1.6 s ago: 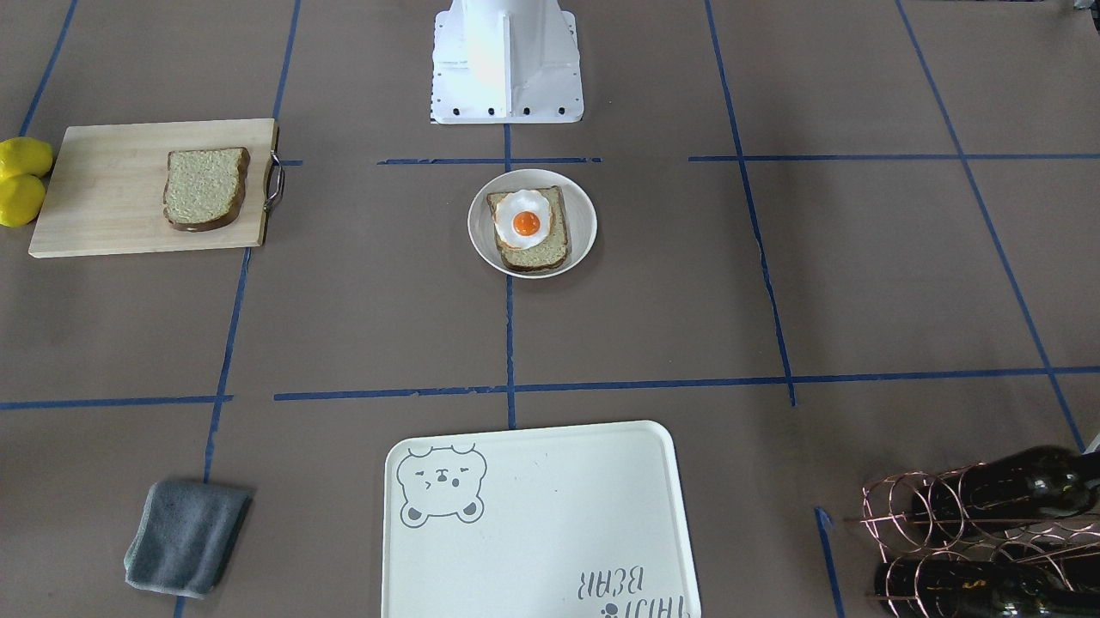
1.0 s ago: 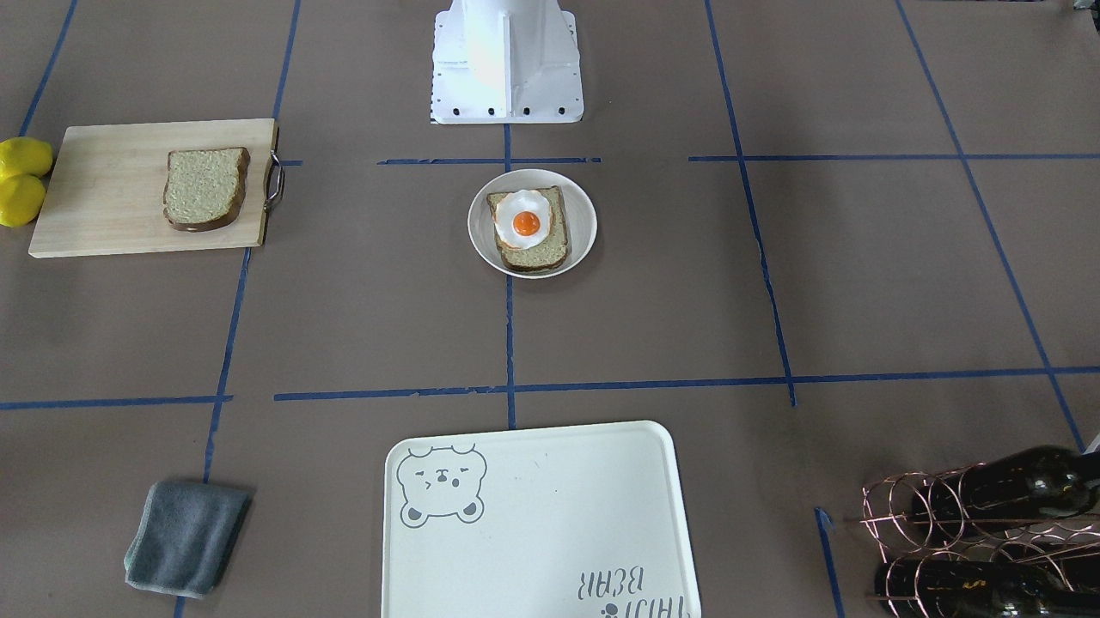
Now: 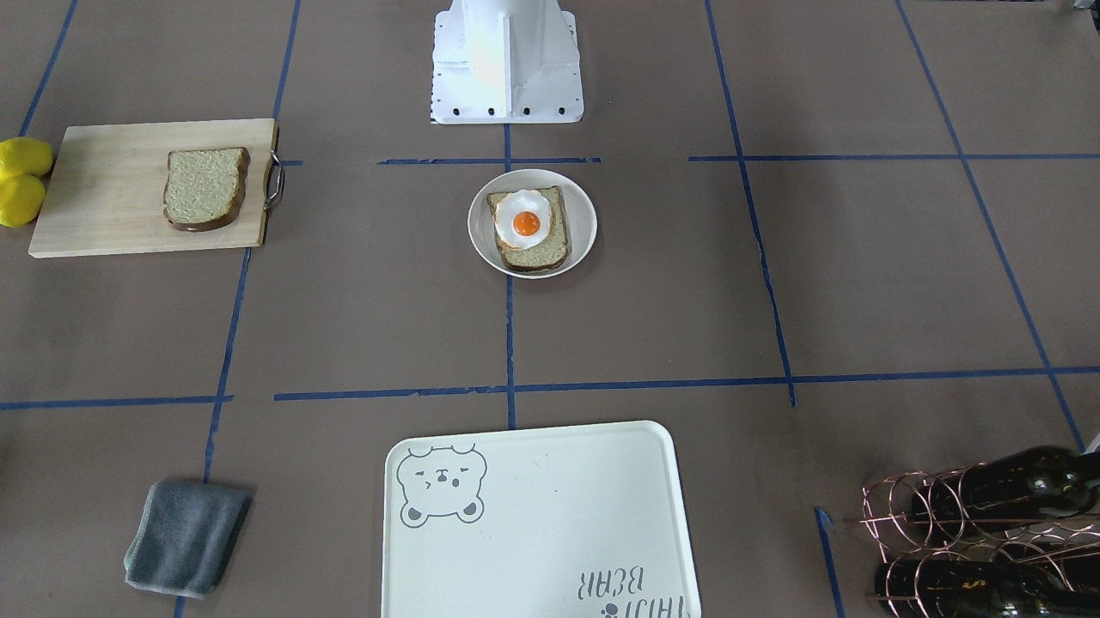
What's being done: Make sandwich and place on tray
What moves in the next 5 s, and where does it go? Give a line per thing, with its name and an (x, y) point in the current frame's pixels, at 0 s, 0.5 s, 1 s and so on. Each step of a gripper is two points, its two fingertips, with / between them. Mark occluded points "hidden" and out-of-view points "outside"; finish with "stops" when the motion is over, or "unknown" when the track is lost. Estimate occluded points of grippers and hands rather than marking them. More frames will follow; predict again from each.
bread slice: (206, 187) (206, 187) (206, 187) (206, 187) (206, 187) (206, 187) (206, 187) (209, 186) (270, 185) (340, 185) (425, 190)
robot's right gripper: outside (62, 215)/(2, 228) (147, 202)/(94, 210) (169, 182)/(122, 193) (188, 183)/(145, 192) (183, 188)/(161, 192) (176, 187)/(169, 189) (180, 184)/(175, 185) (195, 173)/(192, 174) (283, 175)/(281, 176) (403, 190)/(401, 192)

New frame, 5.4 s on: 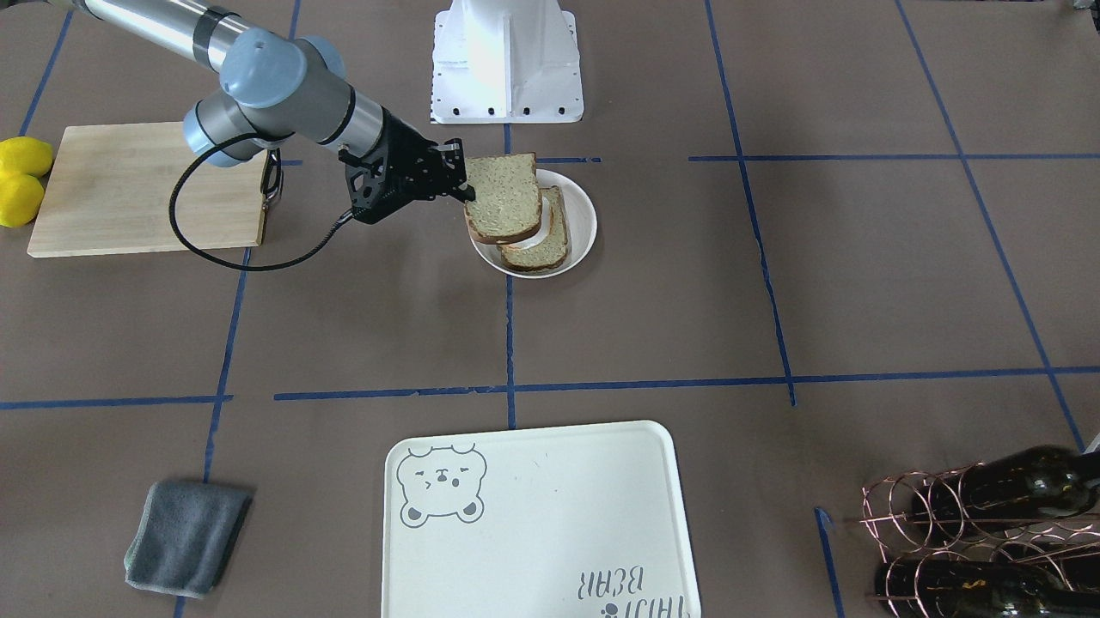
bread slice: (504, 197) (515, 205) (526, 211) (526, 211) (526, 211) (526, 211) (524, 211) (518, 209) (512, 206) (502, 231) (508, 314)
white round plate: (533, 223) (533, 223) (533, 223) (533, 223) (533, 223) (533, 223) (532, 223) (526, 221) (520, 219) (511, 243) (518, 323)
bread slice: (529, 228) (529, 228) (529, 228) (529, 228) (529, 228) (529, 228) (528, 228) (523, 227) (519, 225) (509, 250) (517, 330)
robot's left gripper: outside outside outside (1081, 221)/(1022, 197) (854, 236)/(806, 220) (675, 222)/(630, 216) (611, 222)/(573, 221) (602, 222)/(573, 221) (580, 216)/(578, 215) (567, 216)/(565, 216) (566, 295)/(565, 296)
robot's right gripper: (471, 201)/(468, 202) (494, 215)/(492, 216) (497, 215)/(494, 216) (509, 210)/(482, 222) (433, 212)/(385, 233) (247, 251)/(200, 264) (167, 254)/(117, 268) (157, 251)/(107, 265) (150, 242)/(102, 256) (146, 235)/(100, 250) (145, 226)/(98, 242)

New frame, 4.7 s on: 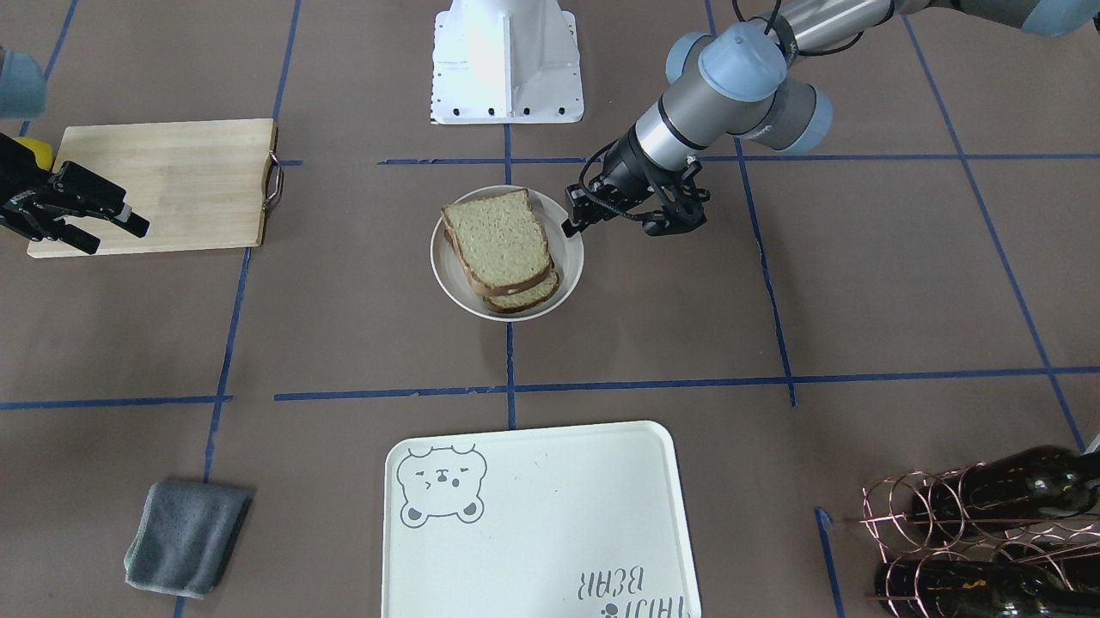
bread slice: (498, 242) (512, 352) (526, 461) (531, 515) (528, 520) stops
white round plate: (507, 254) (523, 359) (539, 464) (545, 516) (542, 522) stops
bread slice: (505, 261) (523, 366) (540, 471) (546, 523) (543, 528) stops
robot's left gripper: (566, 236)/(564, 236) (566, 332)/(564, 333) (577, 424)/(576, 426) (578, 458)/(577, 460) (577, 462)/(574, 465) (587, 449)/(574, 462) (659, 375)/(644, 383) (856, 316)/(835, 313) (1049, 292)/(1022, 286) outside outside
robot's right gripper: (146, 232)/(99, 248) (144, 224)/(97, 241) (141, 224)/(94, 240) (139, 224)/(92, 241) (138, 225)/(91, 241) (137, 226)/(91, 242) (87, 242)/(41, 252) (24, 253)/outside outside outside outside

